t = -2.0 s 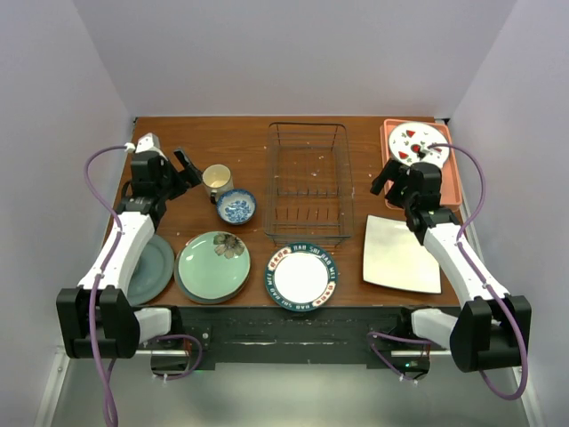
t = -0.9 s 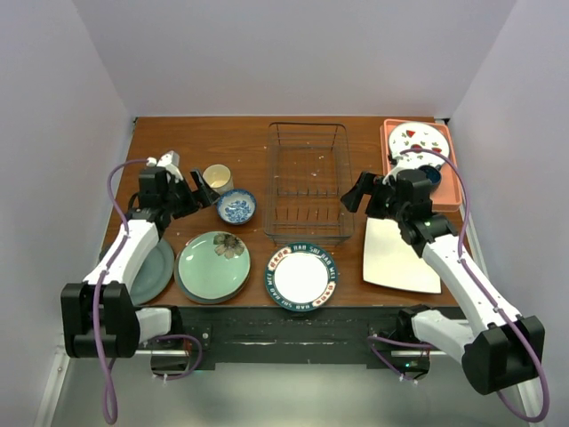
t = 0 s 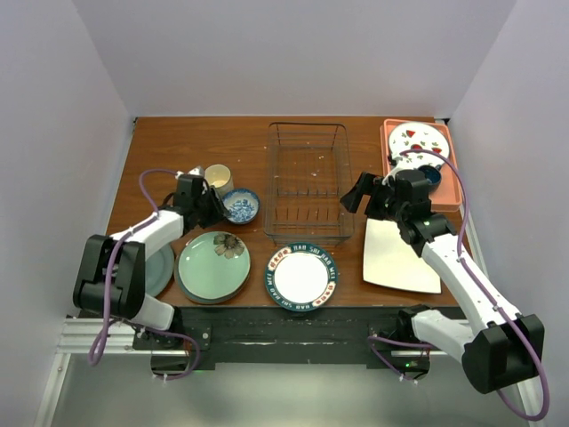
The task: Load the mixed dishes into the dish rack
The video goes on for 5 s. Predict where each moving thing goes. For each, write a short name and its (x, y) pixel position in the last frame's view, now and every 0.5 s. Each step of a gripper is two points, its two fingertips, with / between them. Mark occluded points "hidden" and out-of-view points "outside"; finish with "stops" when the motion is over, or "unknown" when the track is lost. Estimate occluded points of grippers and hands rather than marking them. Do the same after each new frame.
blue and white patterned bowl: (240, 206) (238, 206) (240, 190) (247, 179) (253, 178) (254, 175) (256, 175) (259, 176) hidden hidden (325, 152)
robot's left gripper: (220, 219)/(229, 215) (224, 218)/(224, 217) (221, 189)/(222, 189) (237, 187)/(238, 187) (242, 184)/(242, 184) (239, 179)/(240, 179) (243, 177)/(243, 177) (237, 178)/(254, 176) (221, 180)/(245, 179) (225, 187)/(248, 187) (227, 195)/(250, 194)
robot's right gripper: (342, 200)/(367, 205) (343, 200)/(368, 205) (324, 192)/(350, 193) (273, 195)/(299, 185) (273, 190)/(281, 188) (277, 177)/(278, 177) (273, 170)/(281, 170) (292, 168)/(293, 168) (331, 134)/(332, 134) (331, 144)/(331, 144) (335, 144)/(336, 144)

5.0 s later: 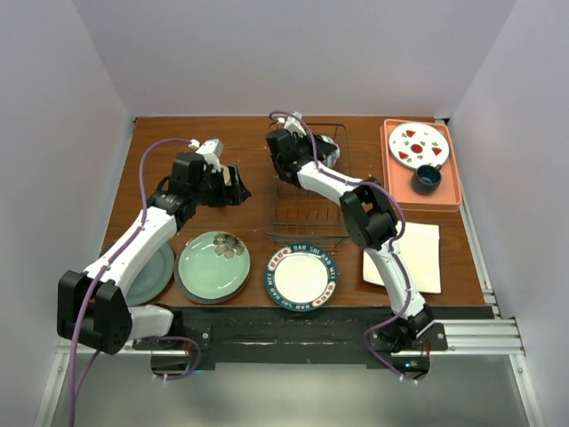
blue and white patterned bowl: (325, 152) (327, 153) (323, 154) (315, 158) (311, 160) hidden hidden hidden (318, 153) stops
robot's left gripper: (226, 195)/(249, 194) (217, 195)/(242, 193) (214, 195)/(240, 194) (213, 196)/(239, 195) (211, 195)/(237, 193) (211, 196)/(237, 194) (211, 195)/(237, 194) (208, 195)/(235, 193) (192, 184)/(220, 179) (192, 186)/(217, 180) (194, 186)/(213, 181)
robot's right gripper: (336, 145)/(336, 145) (337, 145)/(338, 145) (327, 149)/(330, 147) (311, 157)/(322, 151) (292, 164)/(315, 156) (283, 165)/(306, 160) (286, 171)/(297, 169) (307, 168)/(317, 168) (298, 164)/(327, 164) (298, 174)/(327, 176) (290, 183)/(317, 185)

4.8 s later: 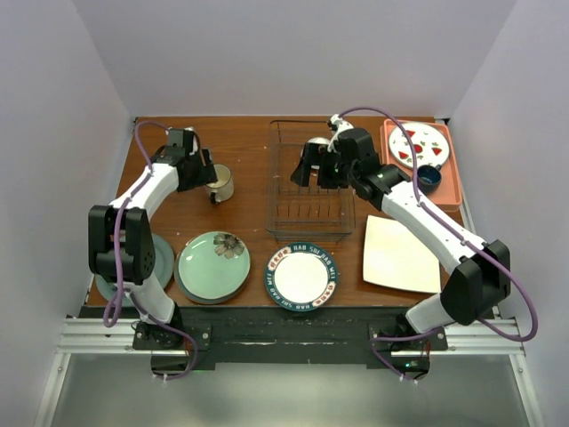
cream mug with dark handle: (219, 183) (220, 183) (224, 177) (238, 155) (246, 148) (247, 148) (246, 150) (243, 152) (257, 146) (289, 133) (288, 138)
robot's left gripper: (193, 186)/(214, 181) (205, 183)/(208, 182) (209, 177)/(209, 177) (227, 148)/(228, 148) (238, 153)/(238, 153) (240, 154)/(240, 154) (241, 158)/(241, 158) (241, 158)/(241, 157) (239, 167)/(242, 151) (213, 167)/(232, 155) (193, 162)/(222, 157)
robot's right gripper: (292, 178)/(320, 179) (288, 190)/(313, 192) (289, 188)/(312, 190) (263, 194)/(282, 186) (243, 186)/(259, 179) (236, 179)/(245, 174) (231, 182)/(239, 179) (234, 178)/(235, 178) (247, 172)/(250, 171) (286, 156)/(290, 156) (290, 164)/(294, 163)

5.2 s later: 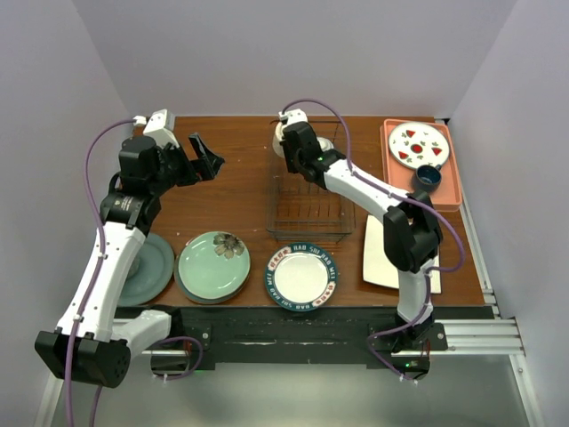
robot's left gripper: (194, 164)/(222, 160) (194, 165)/(223, 160) (195, 166)/(223, 161) (195, 167)/(223, 162) (194, 167)/(223, 162) (193, 170)/(221, 164) (185, 178)/(216, 174) (196, 207)/(224, 204) (202, 219)/(229, 216) (209, 235)/(233, 231) (217, 241)/(238, 236)
robot's right gripper: (293, 159)/(296, 158) (290, 164)/(293, 163) (294, 168)/(297, 167) (295, 169)/(298, 168) (288, 167)/(304, 163) (289, 161)/(317, 156) (322, 199)/(352, 197) (333, 261)/(353, 261) (331, 279)/(346, 281) (330, 278)/(334, 279) (335, 279)/(336, 279)

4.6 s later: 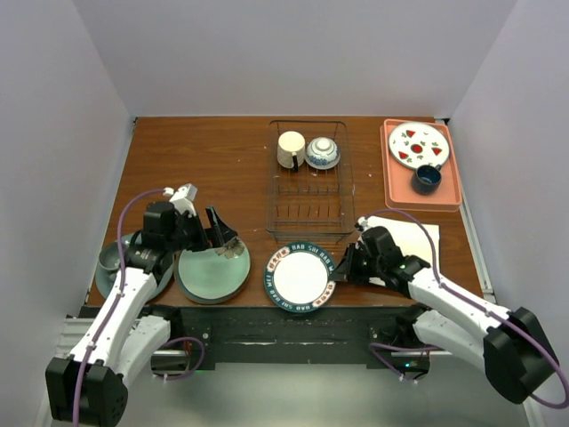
white plate with green lettered rim: (300, 277) (307, 279) (309, 278) (304, 272) (290, 263) (280, 254) (270, 195) (263, 160) (271, 171) (272, 177) (273, 177)
robot's left gripper: (213, 237)/(235, 233) (218, 243)/(239, 238) (220, 243)/(240, 238) (233, 238)/(248, 240) (251, 238)/(263, 243) (262, 238)/(263, 238) (249, 185)/(250, 186) (238, 146)/(239, 145) (258, 156)/(259, 156) (256, 165)/(258, 165) (262, 163)/(263, 164)
robot's right gripper: (331, 278)/(332, 278) (337, 280)/(337, 280) (343, 280)/(344, 280) (339, 272)/(340, 272) (325, 258)/(325, 259) (317, 251)/(317, 251) (324, 226)/(342, 228) (341, 221)/(364, 226) (337, 222)/(360, 227) stops

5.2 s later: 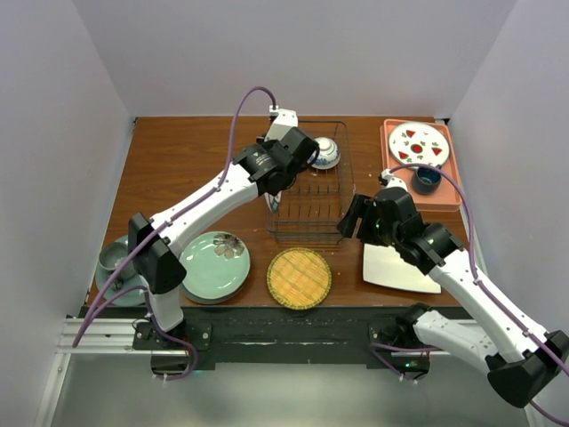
white plate with green lettered rim: (275, 177) (278, 184) (281, 188) (283, 191) (284, 190) (284, 190) (283, 190) (280, 189) stops
robot's left gripper: (262, 163)/(264, 163) (266, 169)/(267, 169) (269, 175)/(270, 176) (267, 183)/(278, 184) (260, 180)/(287, 183) (247, 188)/(282, 192) (245, 231)/(274, 238) (253, 248)/(279, 257) (247, 247)/(274, 254) (249, 249)/(276, 257) (267, 253)/(289, 265)
robot's right gripper: (339, 226)/(362, 231) (340, 229)/(363, 234) (340, 234)/(365, 240) (342, 240)/(368, 246) (340, 248)/(369, 253) (337, 265)/(363, 269) (326, 278)/(346, 282) (322, 276)/(332, 278) (322, 272)/(322, 272) (333, 276)/(334, 277) (332, 267)/(333, 267)

